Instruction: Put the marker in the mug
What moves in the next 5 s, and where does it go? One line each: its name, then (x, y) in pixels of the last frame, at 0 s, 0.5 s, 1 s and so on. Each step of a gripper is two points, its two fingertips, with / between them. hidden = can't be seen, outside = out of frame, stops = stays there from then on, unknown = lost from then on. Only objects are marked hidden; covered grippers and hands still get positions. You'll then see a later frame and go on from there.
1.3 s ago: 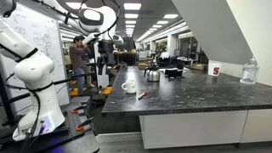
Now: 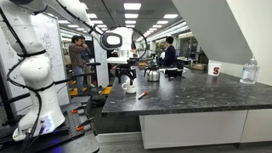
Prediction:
marker with red cap: (142, 95) (142, 95) (142, 95) (142, 95) (143, 96) (140, 92) (133, 84) (131, 80) (129, 77) (131, 80) (131, 80)
gripper: (132, 85)/(121, 83) (139, 89)/(129, 88) (144, 94)/(134, 92) (144, 97)/(137, 95) (143, 97)/(141, 97) (141, 95)/(139, 95) (135, 85)/(133, 86) (132, 78)/(130, 79) (131, 76)/(129, 77) (134, 78)/(132, 79) (135, 77)/(134, 77)

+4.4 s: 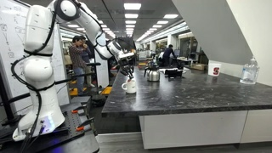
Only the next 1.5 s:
gripper: (133, 78)/(131, 78) (135, 77)/(134, 77) (136, 77)/(133, 79) (139, 72)/(131, 76)

